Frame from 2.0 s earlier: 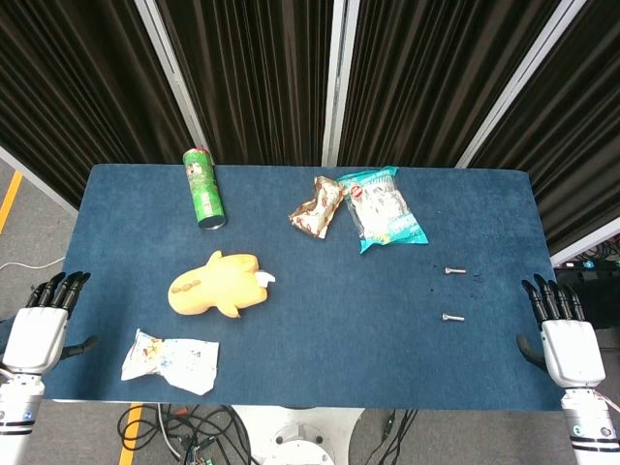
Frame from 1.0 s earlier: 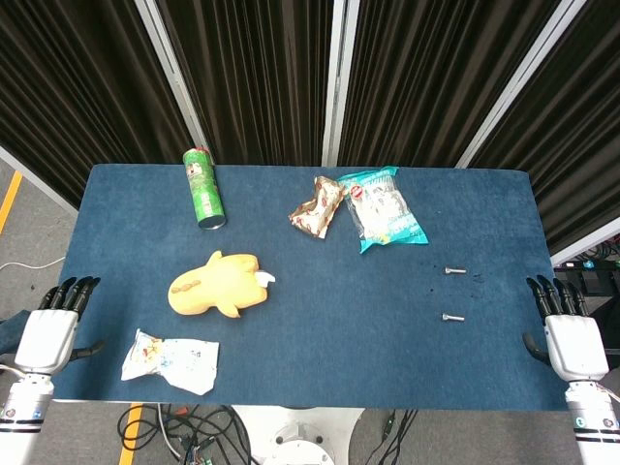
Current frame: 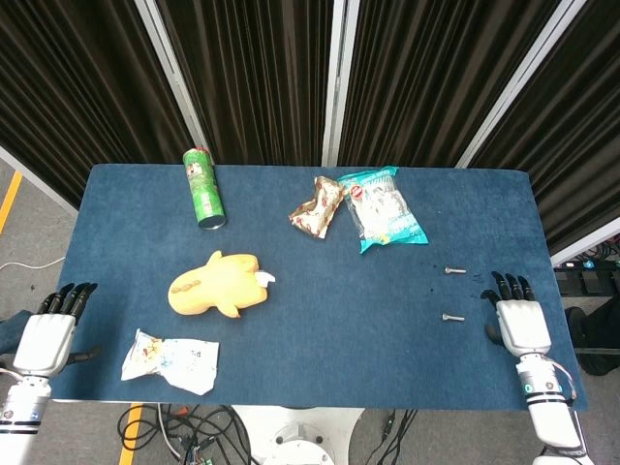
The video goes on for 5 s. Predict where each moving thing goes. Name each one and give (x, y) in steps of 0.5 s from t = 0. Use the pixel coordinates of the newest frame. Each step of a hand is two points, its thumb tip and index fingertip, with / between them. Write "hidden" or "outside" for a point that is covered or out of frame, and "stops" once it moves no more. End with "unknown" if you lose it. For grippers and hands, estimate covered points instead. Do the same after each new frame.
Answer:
silver bolt: (452, 318) (452, 318) (452, 318) (452, 318) (453, 317) (456, 313) (460, 308) (457, 305) (451, 302) stops
right hand: (487, 326)/(482, 295) (468, 325)/(463, 303) (460, 322)/(457, 309) (459, 321)/(458, 314) (460, 320)/(460, 313) (462, 317)/(462, 310) (463, 312)/(462, 304) (461, 309)/(460, 301) (455, 307)/(454, 298) (452, 306)/(451, 297) (449, 305)/(448, 296)

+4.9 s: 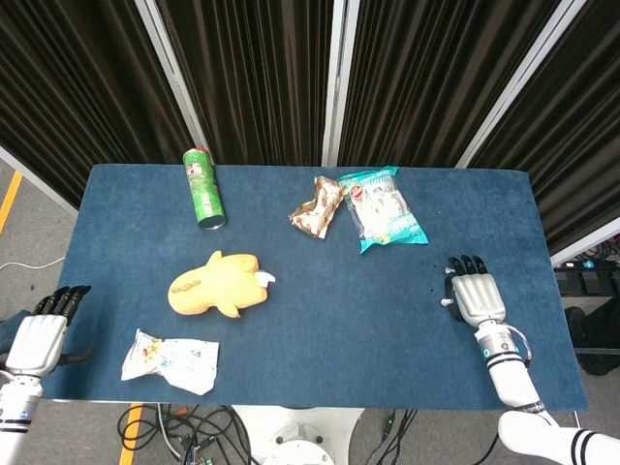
right hand: (449, 305)/(449, 296) (452, 303)/(448, 290) (468, 299)/(458, 274) (486, 289)/(480, 265) (470, 282)/(465, 261) (460, 277)/(457, 261) (460, 276)/(458, 267) (461, 276)/(461, 269) (463, 275)/(462, 268) (462, 272)/(462, 264) (462, 270)/(461, 262)

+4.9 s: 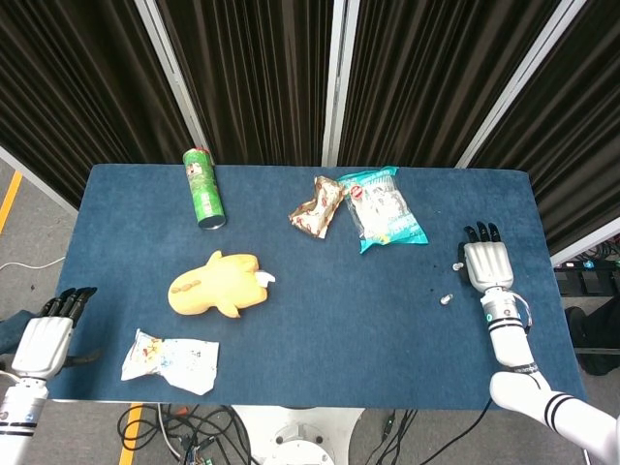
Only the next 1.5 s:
right hand: (462, 270)/(461, 262) (462, 270)/(461, 263) (466, 271)/(458, 243) (480, 280)/(476, 230)

